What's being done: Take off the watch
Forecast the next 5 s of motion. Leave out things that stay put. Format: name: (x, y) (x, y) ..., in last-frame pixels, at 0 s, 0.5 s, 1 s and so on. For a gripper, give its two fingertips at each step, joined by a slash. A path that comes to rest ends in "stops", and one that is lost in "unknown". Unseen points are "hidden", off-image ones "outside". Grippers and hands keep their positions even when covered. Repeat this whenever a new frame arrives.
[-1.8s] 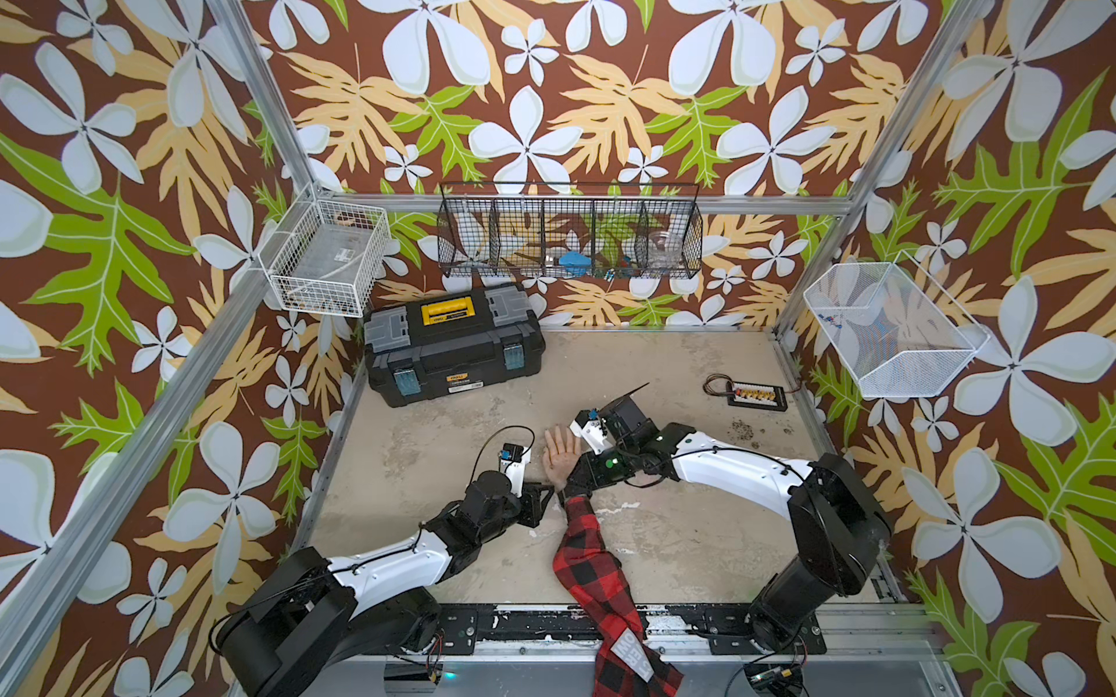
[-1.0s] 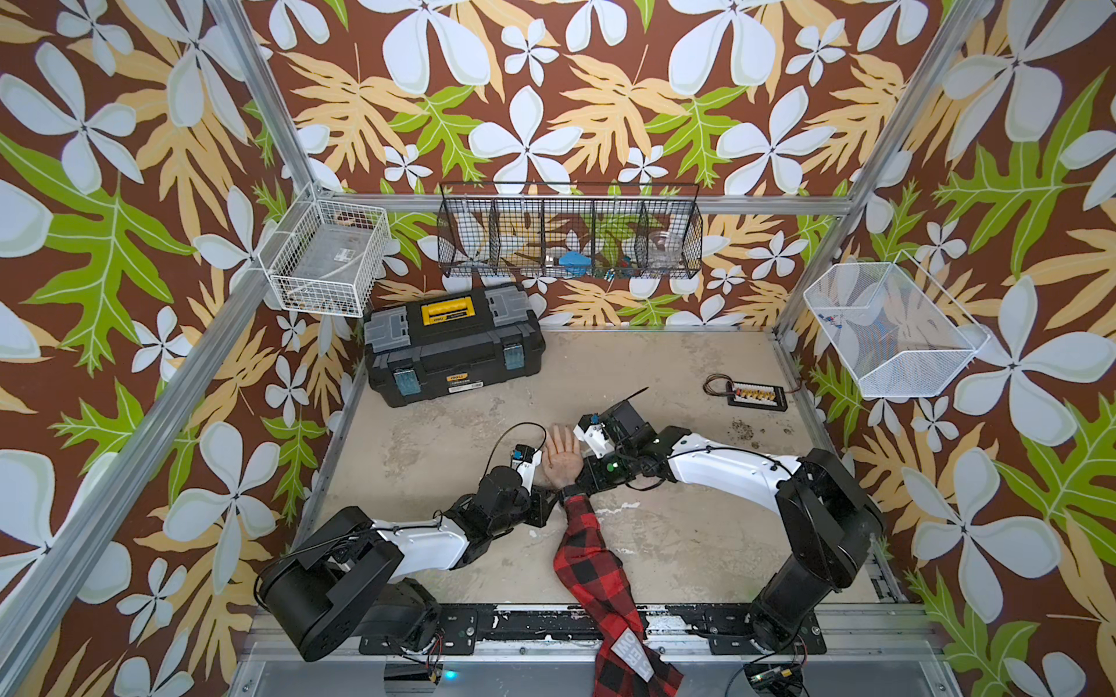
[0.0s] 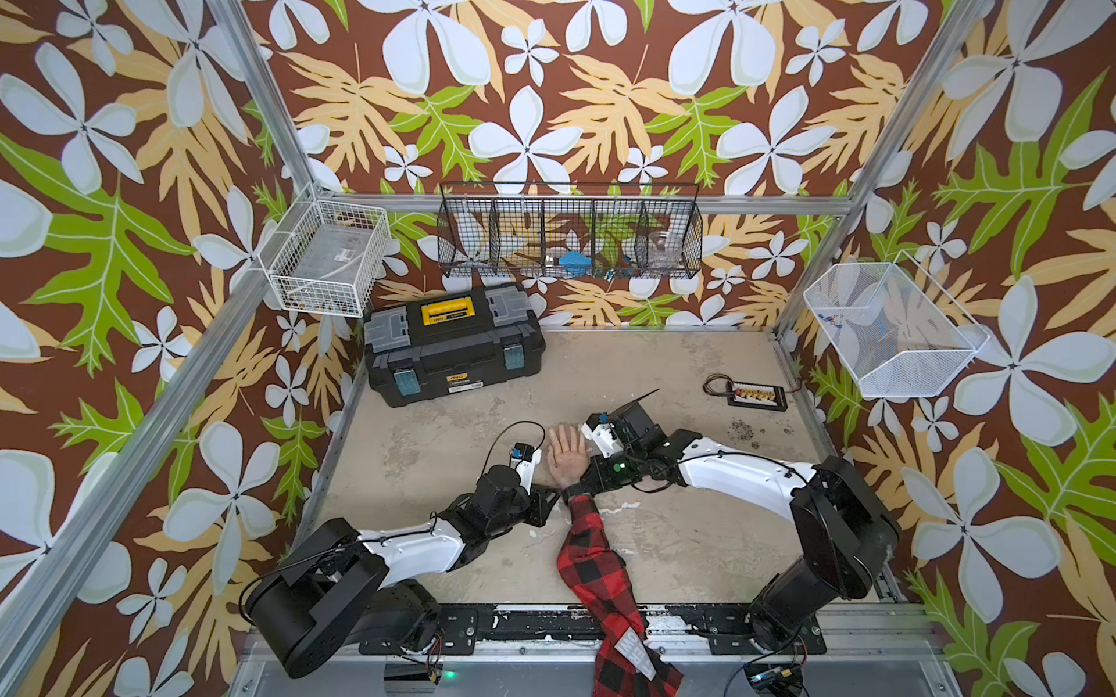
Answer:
black wristwatch: (574, 491) (583, 488) (592, 484) (595, 481) (596, 478) (596, 477) (596, 474) (596, 473) (593, 475) stops
robot's left gripper: (552, 491)/(560, 493) (564, 494)/(578, 499) (572, 488)/(586, 495) (570, 477)/(582, 482) (574, 475)/(587, 483) (574, 473)/(585, 481) (580, 470)/(587, 475) (583, 474)/(584, 474) (575, 478)/(576, 479) stops
robot's right gripper: (581, 483)/(582, 482) (594, 479)/(595, 479) (599, 479)/(600, 479) (600, 478)/(601, 478) (600, 477)/(601, 477) (598, 477)/(599, 477) (598, 474)/(599, 474) (598, 473)/(599, 473) (580, 464)/(593, 455) (569, 469)/(583, 462) (571, 475)/(590, 465)

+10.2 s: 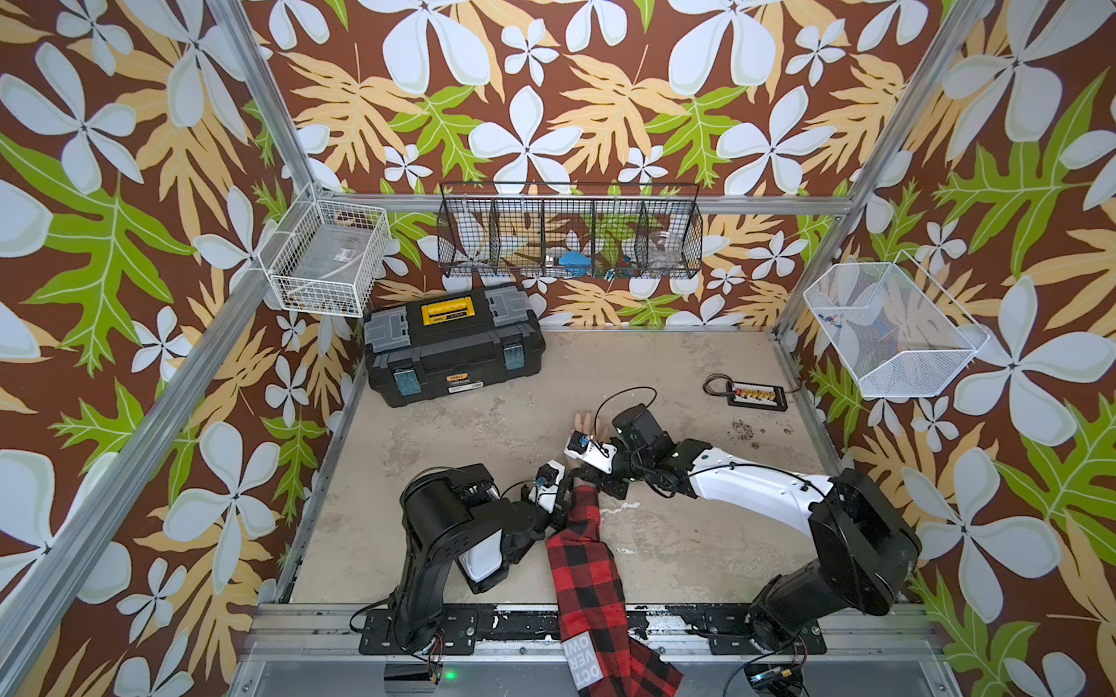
black wristwatch: (586, 474) (581, 472) (591, 472) (593, 475) (593, 479) (593, 481) (576, 483) (571, 483) (561, 482) (552, 483) (546, 488)
robot's right gripper: (584, 477)/(587, 468) (587, 474)/(590, 465) (588, 473)/(591, 465) (588, 474)/(591, 465) (586, 481)/(589, 472) (589, 480)/(592, 471) (601, 469)/(602, 468) (589, 465)/(605, 447) (576, 497)/(602, 484) (550, 506)/(580, 494) (548, 509)/(577, 497)

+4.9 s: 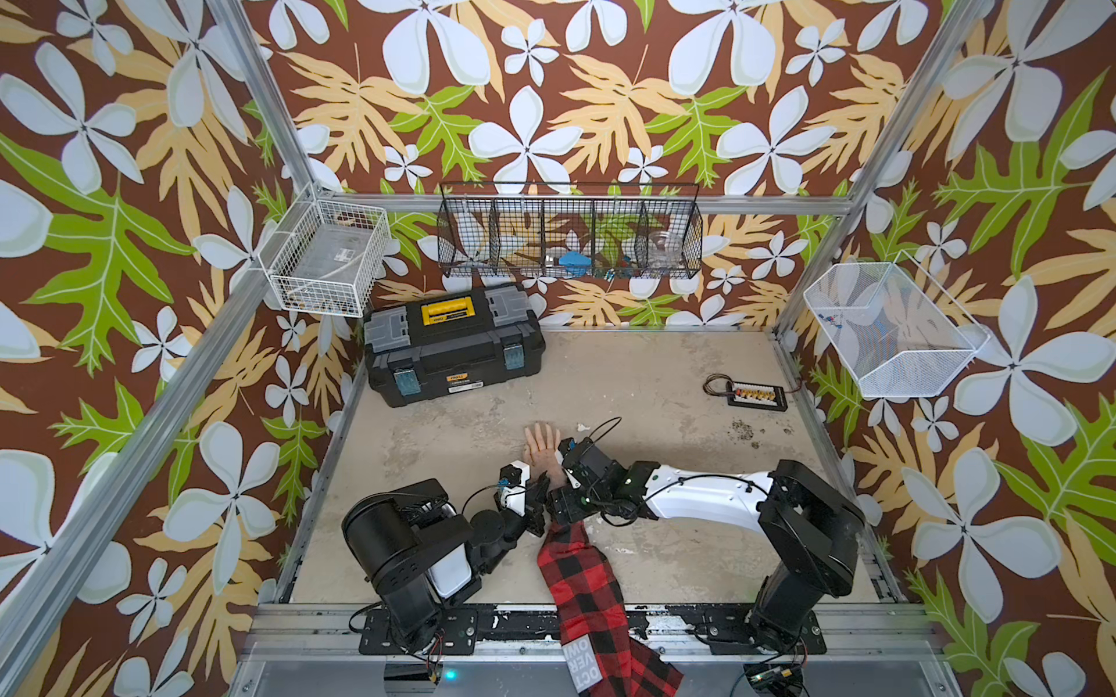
black wristwatch: (546, 488) (549, 488) (552, 487) (544, 476) (529, 471) (527, 467) stops
mannequin arm in plaid sleeve: (581, 570) (588, 566) (596, 562) (609, 558) stops
robot's left gripper: (548, 480)/(549, 480) (548, 479)/(549, 480) (548, 457)/(549, 458) (533, 454)/(535, 454) (506, 464)/(507, 464) (499, 459)/(516, 458) (454, 440)/(497, 432) (406, 440)/(451, 427) (407, 438)/(451, 427) stops
robot's right gripper: (548, 508)/(578, 496) (551, 509)/(569, 502) (568, 496)/(581, 492) (595, 490)/(608, 488) (590, 488)/(603, 486) (589, 476)/(615, 472) (648, 420)/(688, 417) (707, 426)/(752, 428) stops

